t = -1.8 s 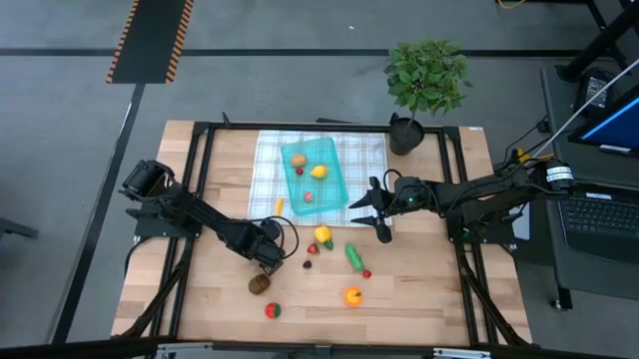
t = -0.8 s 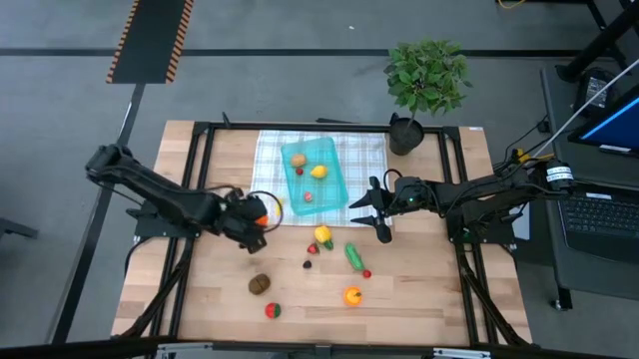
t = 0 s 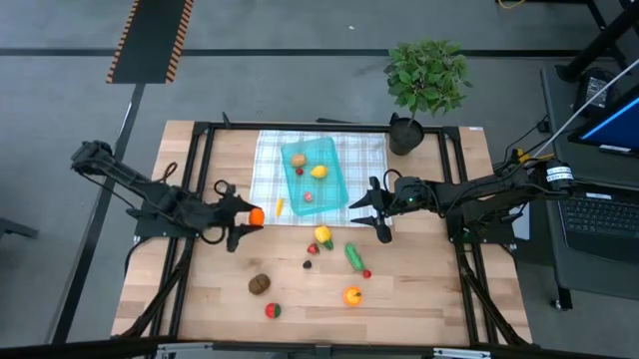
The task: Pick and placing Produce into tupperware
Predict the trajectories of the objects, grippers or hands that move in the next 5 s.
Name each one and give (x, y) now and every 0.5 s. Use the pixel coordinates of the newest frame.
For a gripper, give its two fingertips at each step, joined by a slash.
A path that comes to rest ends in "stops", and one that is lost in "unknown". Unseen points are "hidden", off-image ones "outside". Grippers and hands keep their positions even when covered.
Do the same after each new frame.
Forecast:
orange: (257, 216) (258, 211) (260, 205) (266, 194) (283, 183) (300, 176) (306, 178) (312, 179) (317, 182) stops
robot's left gripper: (262, 211)/(264, 226) (264, 222)/(261, 237) (266, 199)/(268, 214) (271, 189)/(274, 203) (287, 178)/(290, 192) (312, 166)/(314, 179) (314, 175)/(315, 188) (318, 177)/(319, 189) stops
robot's right gripper: (351, 221)/(350, 208) (351, 223)/(350, 211) (348, 204)/(350, 192) (348, 200)/(350, 188) (348, 189)/(352, 179) stops

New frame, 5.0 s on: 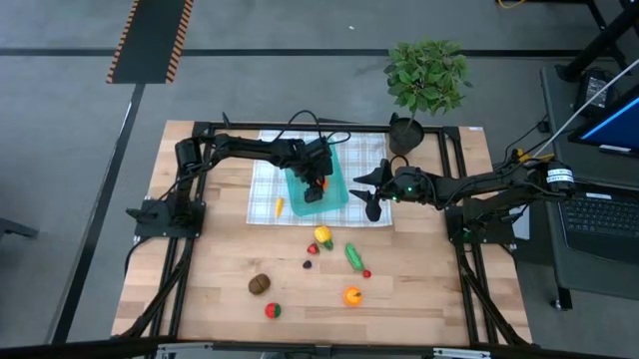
robot's left gripper: (322, 178)/(323, 192) (321, 177)/(323, 191) (322, 170)/(323, 185) (300, 182)/(300, 199) (278, 190)/(277, 208) (270, 190)/(272, 207) stops
robot's right gripper: (350, 191)/(354, 180) (350, 191)/(354, 180) (349, 191)/(353, 181) (349, 193)/(351, 182) (363, 193)/(364, 180) (372, 211)/(374, 199) (379, 232)/(380, 220) (381, 250)/(383, 238) (376, 265)/(382, 253) (372, 266)/(381, 256) (366, 263)/(376, 254)

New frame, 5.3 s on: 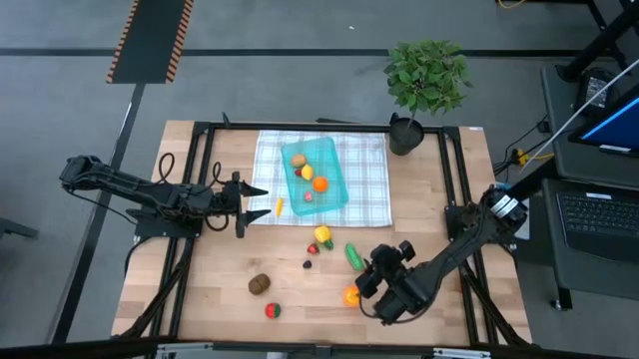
green cucumber: (353, 256) (353, 256) (353, 256) (353, 256) (354, 255) (355, 254) (355, 253) (356, 248) (360, 228) (360, 224) (363, 229)
robot's right gripper: (365, 259)/(376, 251) (356, 258)/(370, 247) (352, 258)/(365, 247) (350, 260)/(363, 250) (351, 263)/(364, 252) (355, 263)/(366, 252) (358, 260)/(364, 254) (357, 259)/(362, 253) (356, 237)/(361, 230) (357, 233)/(360, 225) (362, 238)/(362, 230)

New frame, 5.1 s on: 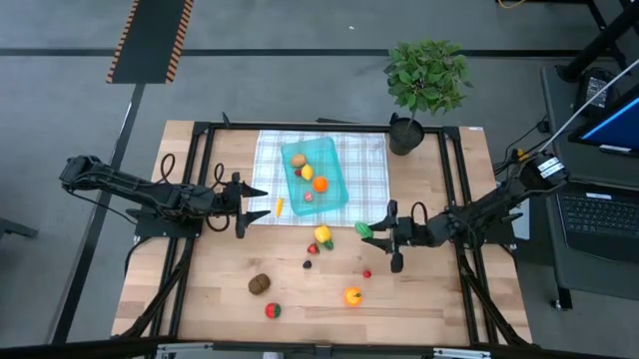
green cucumber: (363, 230) (356, 204) (343, 178) (325, 158) stops
robot's right gripper: (362, 239)/(361, 230) (353, 212)/(355, 204) (340, 186)/(343, 180) (320, 163)/(323, 158) (321, 171)/(324, 166) (325, 169)/(329, 164) (320, 169)/(323, 164) (316, 168)/(321, 161) (314, 164)/(318, 155) (315, 175)/(318, 164) (327, 186)/(329, 175)

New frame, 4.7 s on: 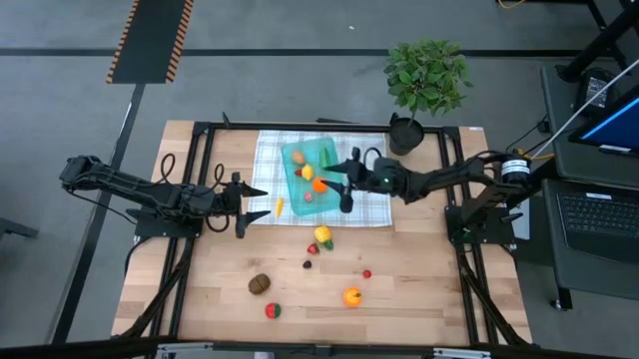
robot's left gripper: (269, 194)/(271, 211) (264, 185)/(270, 200) (259, 181)/(269, 193) (263, 188)/(275, 199) (269, 199)/(281, 210) (269, 199)/(282, 209) (273, 201)/(286, 211) stops

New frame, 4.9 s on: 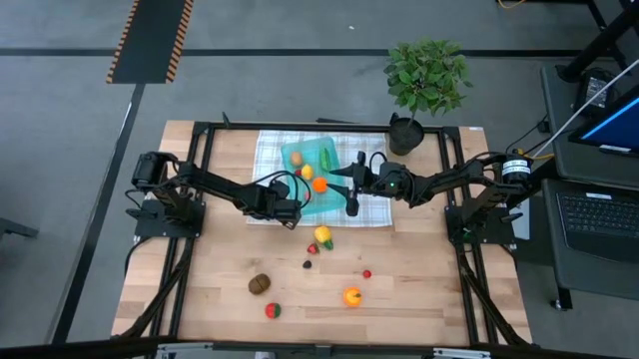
yellow baby corn: hidden hidden hidden hidden hidden hidden (273, 202) (274, 199) (276, 192) (278, 186) (281, 184)
robot's left gripper: (276, 203)/(285, 209) (276, 202)/(285, 208) (277, 203)/(286, 209) (278, 204)/(284, 208) (281, 206)/(282, 207) (275, 190)/(275, 190) (266, 200)/(266, 200) (278, 212)/(278, 213) (276, 219)/(276, 220) (281, 193)/(281, 193) (283, 189)/(284, 189)
robot's right gripper: (327, 185)/(330, 173) (327, 185)/(330, 173) (327, 185)/(330, 173) (327, 185)/(330, 173) (327, 185)/(330, 173) (327, 185)/(329, 173) (326, 190)/(328, 178) (344, 208)/(342, 196) (346, 219)/(344, 206) (343, 206)/(344, 193) (343, 203)/(344, 191)

